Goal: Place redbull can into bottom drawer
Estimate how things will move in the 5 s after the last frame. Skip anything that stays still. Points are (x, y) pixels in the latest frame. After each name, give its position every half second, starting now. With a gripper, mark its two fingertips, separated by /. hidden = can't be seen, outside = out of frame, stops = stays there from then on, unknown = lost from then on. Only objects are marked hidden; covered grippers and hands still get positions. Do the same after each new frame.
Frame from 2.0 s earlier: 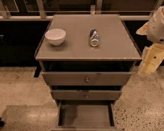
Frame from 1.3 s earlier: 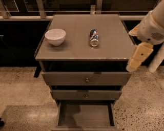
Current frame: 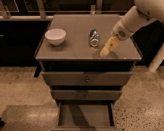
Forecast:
blue and silver Red Bull can: (94, 38) (94, 38) (94, 38) (94, 38) (94, 38) (94, 38) (94, 38) (94, 38) (93, 38) (92, 37) (89, 36)
robot gripper with yellow fingers: (102, 55)/(112, 33) (102, 47)/(116, 29) (101, 41)/(116, 25) (98, 39)/(112, 24) (99, 38)/(113, 24) (97, 41)/(112, 27) (91, 46)/(106, 32) (85, 47)/(99, 32) (81, 46)/(95, 31) (81, 44)/(92, 32) (83, 42)/(89, 35)

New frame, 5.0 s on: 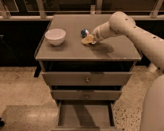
blue and silver Red Bull can: (89, 36) (88, 35) (87, 34) (88, 36) (94, 42) (99, 53) (106, 61) (105, 65) (102, 80) (104, 94) (105, 99)
robot gripper with yellow fingers: (83, 42)/(89, 35) (83, 41)/(90, 34) (84, 40)/(90, 33) (86, 41)/(92, 34) (92, 48)/(98, 40) (98, 59)/(103, 51) (104, 67)/(110, 60) (102, 72)/(108, 65) (99, 87)/(106, 81) (100, 100)/(106, 95) (100, 105)/(107, 100)

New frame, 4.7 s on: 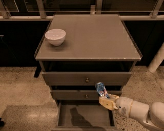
blue and silver Red Bull can: (104, 94) (105, 101) (105, 106) (104, 109) (103, 112) (102, 111) (101, 111) (100, 110) (100, 111) stops
robot gripper with yellow fingers: (100, 100)/(106, 95) (101, 107)/(108, 102) (101, 111)/(108, 107) (100, 113)/(107, 110) (99, 116)/(106, 114) (99, 114)/(105, 112) (98, 112)/(104, 111) (97, 111)/(103, 110) (96, 111)/(102, 110) stops

